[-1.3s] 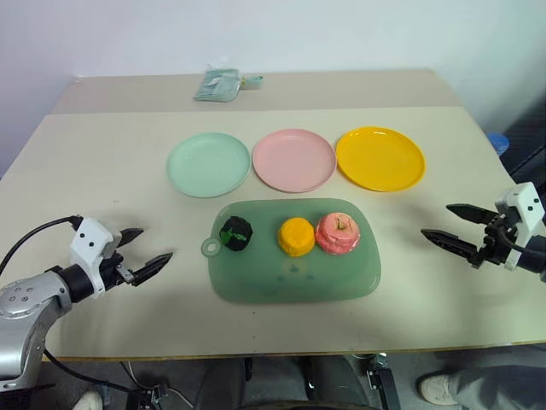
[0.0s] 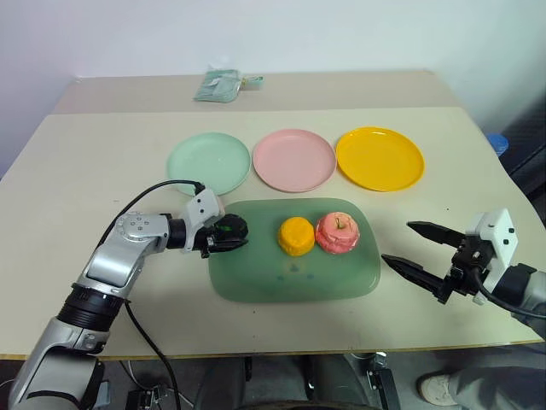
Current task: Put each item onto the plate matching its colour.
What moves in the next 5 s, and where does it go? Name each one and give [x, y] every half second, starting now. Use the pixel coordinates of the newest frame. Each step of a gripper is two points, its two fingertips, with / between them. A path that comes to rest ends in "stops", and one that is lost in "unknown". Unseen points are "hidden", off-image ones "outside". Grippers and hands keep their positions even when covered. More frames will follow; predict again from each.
dark mangosteen with green leaves: [232, 230] [204, 176] [194, 169] [192, 169] [190, 169] [192, 168] [189, 169] [187, 169] [189, 169] [185, 170] [184, 170]
round yellow cake: [296, 237] [296, 237] [296, 236] [294, 229] [291, 227] [293, 224] [337, 194] [381, 164] [379, 168] [373, 167] [373, 167]
pink apple: [337, 233] [337, 233] [337, 233] [336, 228] [334, 225] [336, 225] [337, 223] [338, 221] [314, 208] [283, 200] [276, 201]
left gripper: [235, 217]/[249, 241] [212, 165]/[225, 176] [202, 200]/[218, 228] [212, 222]/[231, 257] [208, 230]/[226, 263] [211, 237]/[226, 275] [218, 233]/[235, 271] [225, 229]/[243, 266] [213, 229]/[234, 264] [195, 226]/[218, 257] [188, 224]/[212, 253]
right gripper: [406, 224]/[381, 255] [360, 208]/[339, 245] [305, 212]/[292, 251] [299, 192]/[289, 220] [298, 190]/[280, 228] [294, 211]/[280, 235] [338, 168]/[314, 191] [381, 126]/[349, 147] [350, 190]/[334, 212] [321, 179]/[304, 201] [293, 175]/[272, 201]

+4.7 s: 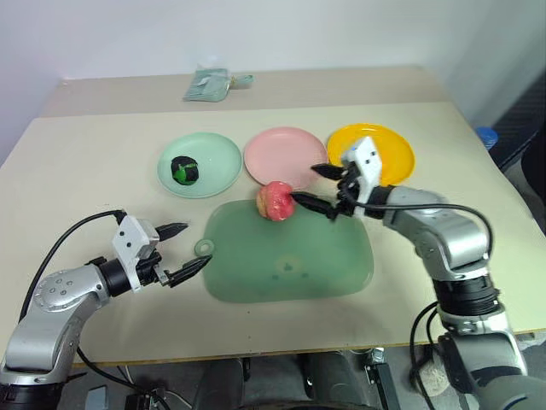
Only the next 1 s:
pink apple: [276, 201] [276, 202] [286, 159]
left gripper: [189, 225]/[212, 255] [187, 223]/[212, 251] [182, 215]/[211, 243]
right gripper: [310, 167]/[289, 194] [282, 180]/[260, 206] [293, 142]/[270, 161]

